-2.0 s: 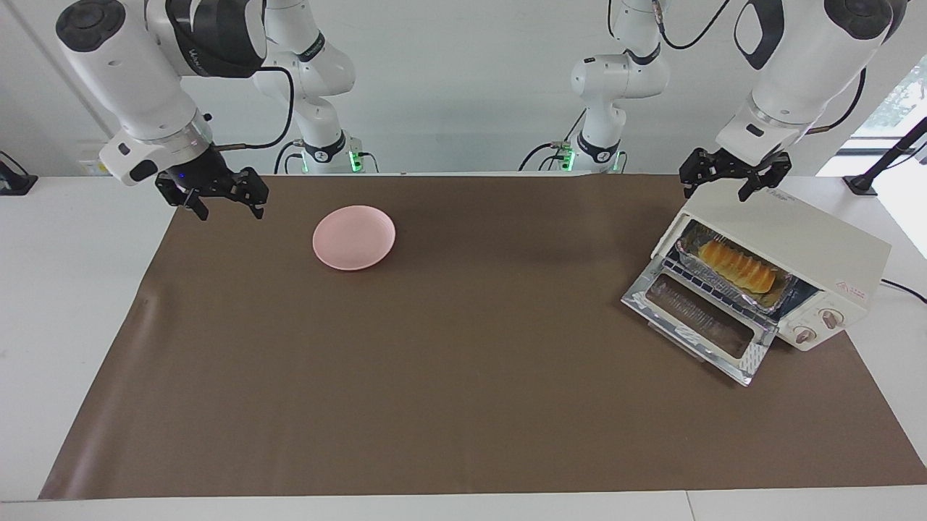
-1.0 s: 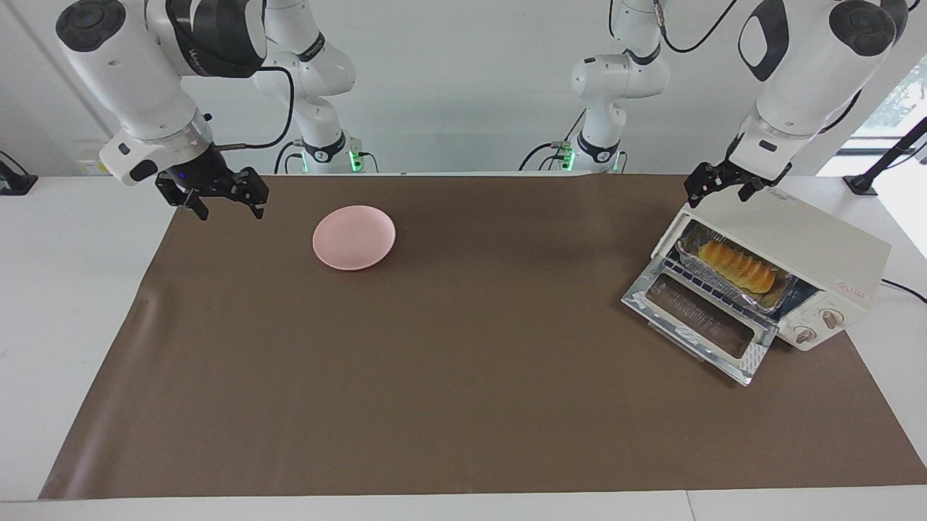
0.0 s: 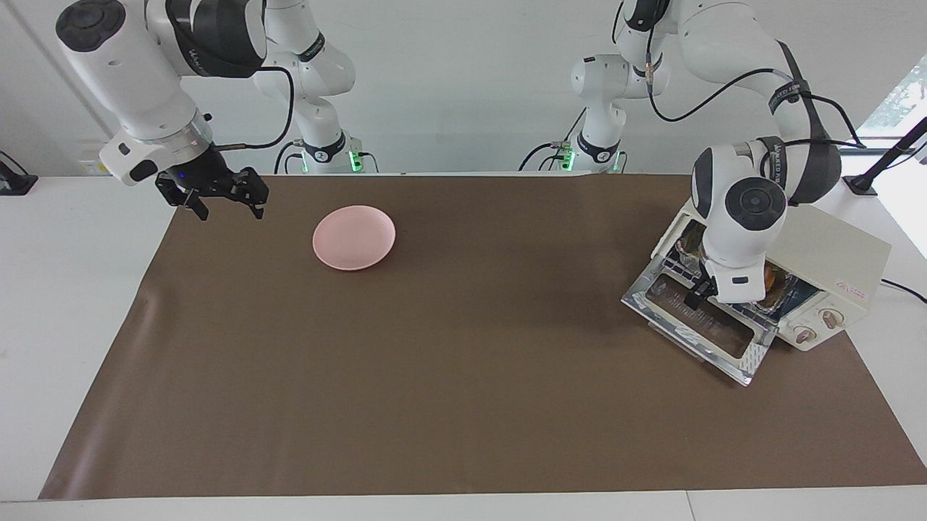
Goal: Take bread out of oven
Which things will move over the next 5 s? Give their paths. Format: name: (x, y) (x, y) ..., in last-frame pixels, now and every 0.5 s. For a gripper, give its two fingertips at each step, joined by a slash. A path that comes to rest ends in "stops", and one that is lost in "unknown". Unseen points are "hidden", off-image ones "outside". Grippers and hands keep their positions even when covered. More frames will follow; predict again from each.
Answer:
golden bread loaf: (736, 266) (736, 266) (736, 267) (739, 278) (685, 299) (587, 308) (521, 307) (505, 305) stops
foil tray: (733, 269) (733, 269) (733, 270) (737, 277) (687, 292) (591, 298) (522, 300) (506, 298) stops
robot's left gripper: (699, 302)/(727, 271) (702, 308)/(727, 278) (704, 300)/(718, 283) (710, 289)/(710, 288) (664, 309)/(665, 309) (548, 295)/(548, 295) (475, 296)/(475, 296) (473, 297)/(473, 297) (476, 298)/(479, 297) (500, 298)/(535, 290) (637, 246)/(681, 232)

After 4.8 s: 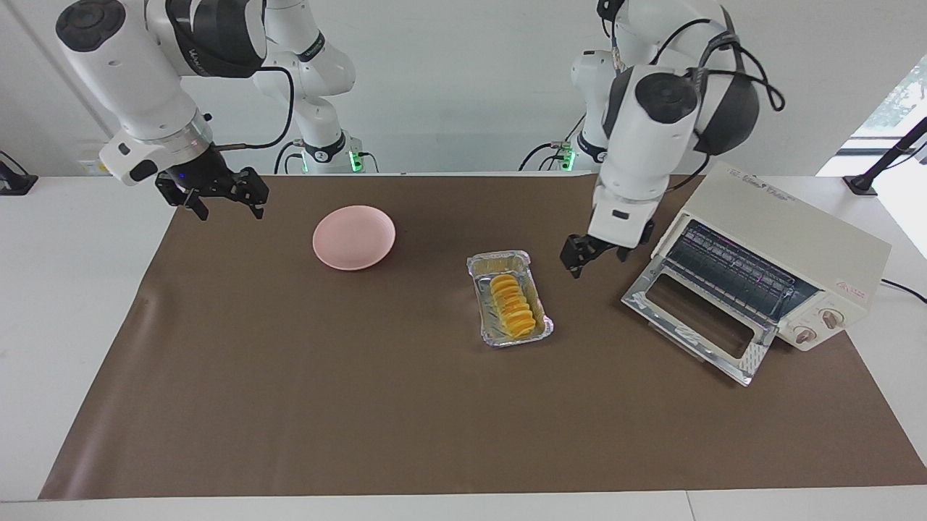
robot's left gripper: (577, 274)/(620, 259) (667, 209)/(714, 199) (696, 172)/(743, 168) (689, 173)/(736, 173) (681, 184)/(727, 185) stops
robot's right gripper: (207, 215)/(258, 214) (207, 215)/(258, 214) (207, 215)/(258, 214) (207, 215)/(258, 214) (207, 215)/(258, 214) (205, 220)/(257, 218) (244, 236)/(294, 230) (369, 266)/(415, 262) (427, 286)/(471, 284) (457, 295)/(499, 294) (461, 298)/(502, 297)

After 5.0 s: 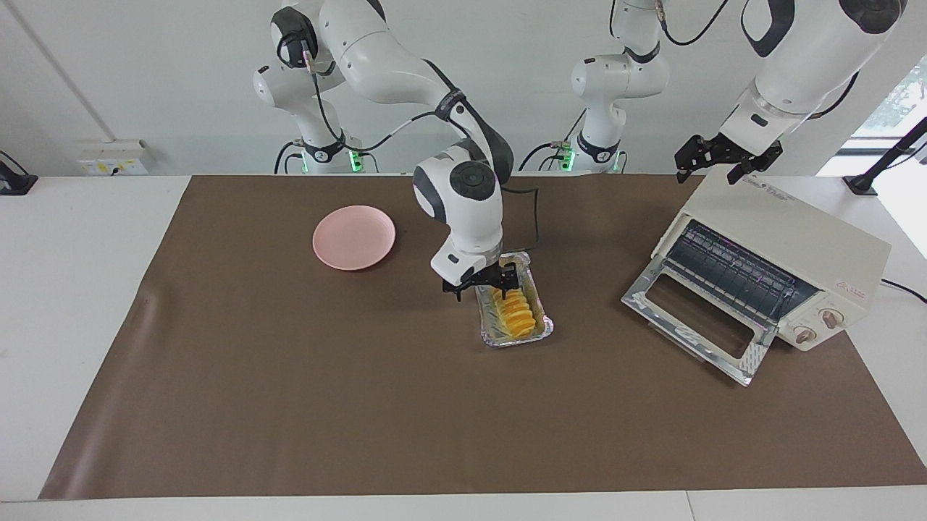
golden bread loaf: (511, 305) (511, 305) (512, 305) (501, 316) (439, 343) (370, 350) (345, 331) stops
foil tray: (510, 298) (510, 298) (511, 298) (500, 308) (435, 334) (363, 341) (336, 323) stops
robot's right gripper: (461, 299)/(502, 297) (457, 303)/(496, 302) (462, 307)/(489, 306) (475, 308)/(476, 307) (413, 337)/(413, 337) (311, 343)/(311, 343) (311, 322)/(315, 322) (292, 317)/(329, 313) (317, 319)/(358, 315) (325, 321)/(358, 319) (341, 321)/(343, 321)

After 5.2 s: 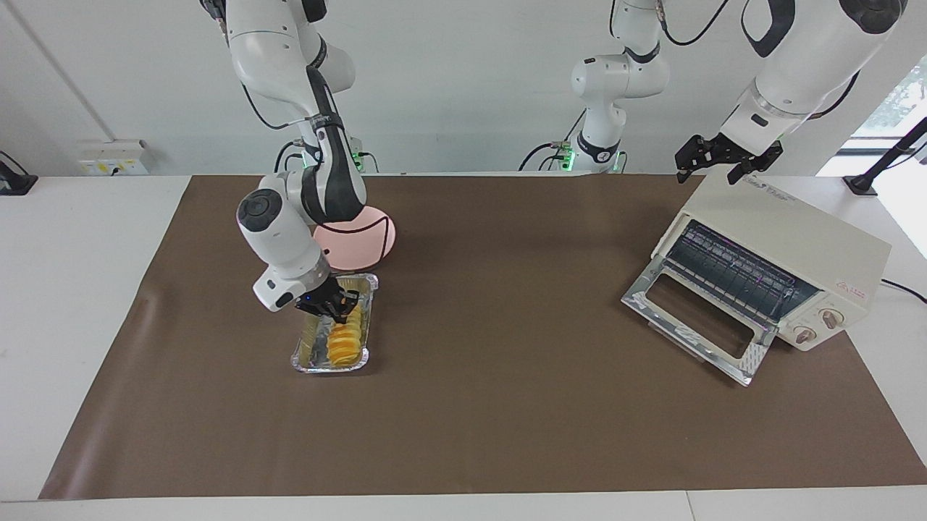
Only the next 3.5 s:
golden bread loaf: (345, 331) (334, 316) (325, 269) (345, 230) (354, 226) (359, 234) stops
robot's right gripper: (340, 321)/(342, 321) (331, 308)/(333, 308) (318, 252)/(319, 252) (340, 210)/(342, 210) (352, 212)/(353, 212) (358, 224)/(360, 224) (353, 227)/(368, 226) (288, 205)/(330, 205)

